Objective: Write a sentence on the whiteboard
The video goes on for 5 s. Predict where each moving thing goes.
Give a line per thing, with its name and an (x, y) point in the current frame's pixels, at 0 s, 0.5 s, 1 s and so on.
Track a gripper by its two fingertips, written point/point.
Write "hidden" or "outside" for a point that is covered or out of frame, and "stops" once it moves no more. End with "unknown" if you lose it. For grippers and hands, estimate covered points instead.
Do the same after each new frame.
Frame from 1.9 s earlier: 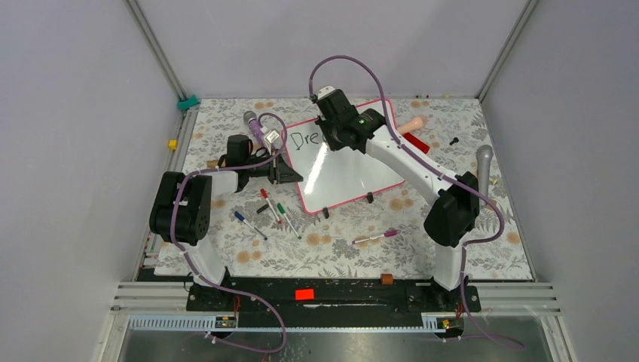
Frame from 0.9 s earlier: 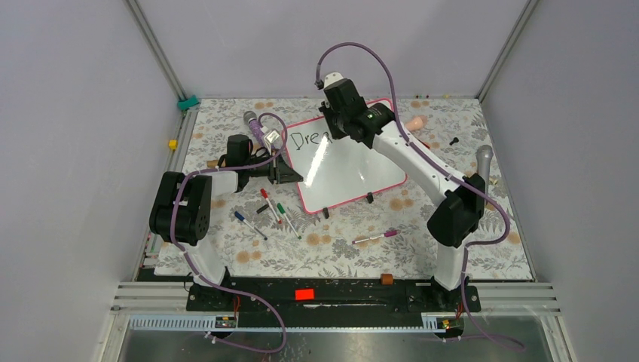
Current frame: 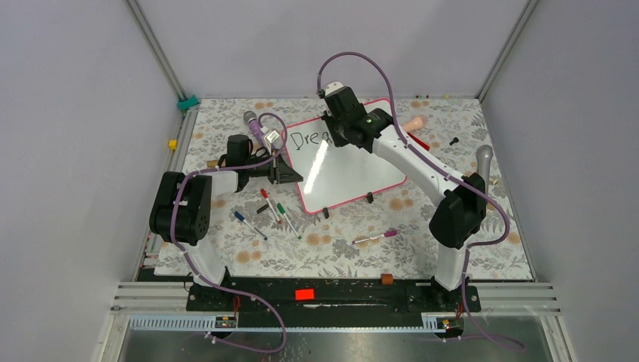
robot's right gripper: (339, 136)/(340, 136) (339, 130)/(340, 130) (341, 128)/(342, 127) (343, 133)/(344, 132) (341, 124)/(342, 124) (344, 127)/(346, 126) (348, 133)/(350, 133) (355, 124)/(357, 123) (356, 124)/(358, 123) (355, 124)/(357, 124) (351, 127)/(352, 127)

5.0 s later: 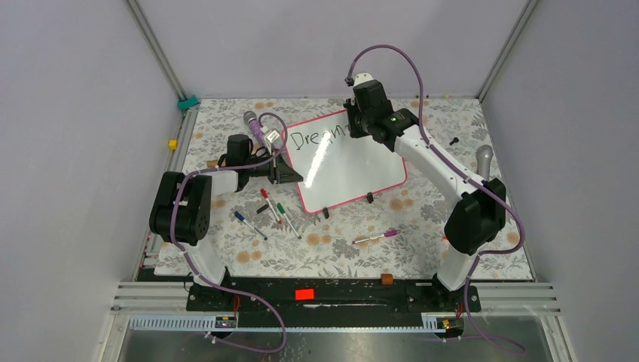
black-ink marker: hidden hidden hidden hidden (360, 150) (363, 153) (348, 139) hidden hidden hidden hidden
robot's right gripper: (351, 127)/(353, 127) (355, 131)/(357, 131) (353, 136)/(354, 136) (357, 136)/(359, 136) (362, 150)/(364, 149) (366, 152)/(367, 152) (345, 134)/(347, 133) (336, 125)/(338, 125) (337, 131)/(338, 130) (329, 141)/(330, 140) (330, 156)/(332, 156)

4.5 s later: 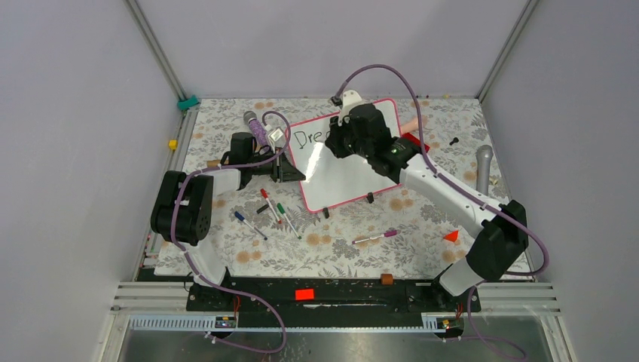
robot's right gripper: (328, 142)/(329, 141) (331, 156)/(332, 155) (327, 160)/(329, 159) (327, 155)/(328, 154) (327, 157)/(328, 156) (330, 161)/(331, 160) (329, 153)/(330, 152) (328, 153)/(329, 152) (332, 155)/(333, 155) (328, 159)/(330, 159) (326, 157)/(328, 156)

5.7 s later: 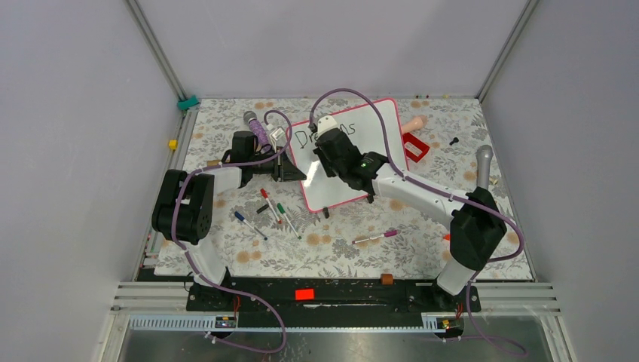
robot's right gripper: (329, 160)/(330, 159) (332, 160)/(334, 159) (333, 149)/(334, 149) (336, 159)/(337, 158) (337, 156)/(338, 156) (337, 150)/(339, 149) (345, 152)/(346, 151) (346, 154)/(348, 154) (346, 150)/(348, 149) (342, 148)/(343, 147) (344, 155)/(346, 154)

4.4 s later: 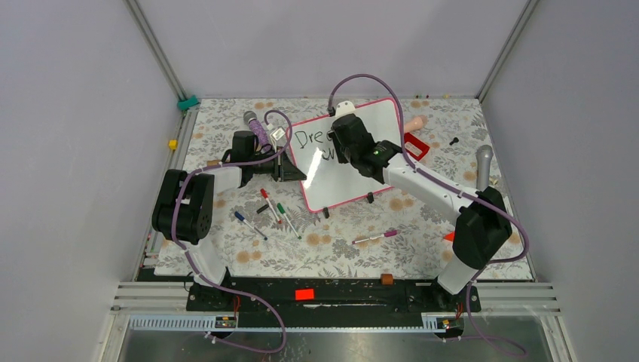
robot's right gripper: (342, 147)/(344, 147) (343, 155)/(345, 154) (349, 151)/(350, 150) (343, 146)/(345, 145) (350, 145)/(352, 144) (353, 144)/(355, 144) (351, 144)/(353, 143) (354, 152)/(355, 152) (353, 151)/(355, 151) (353, 143)/(354, 143) (356, 141)/(357, 141)

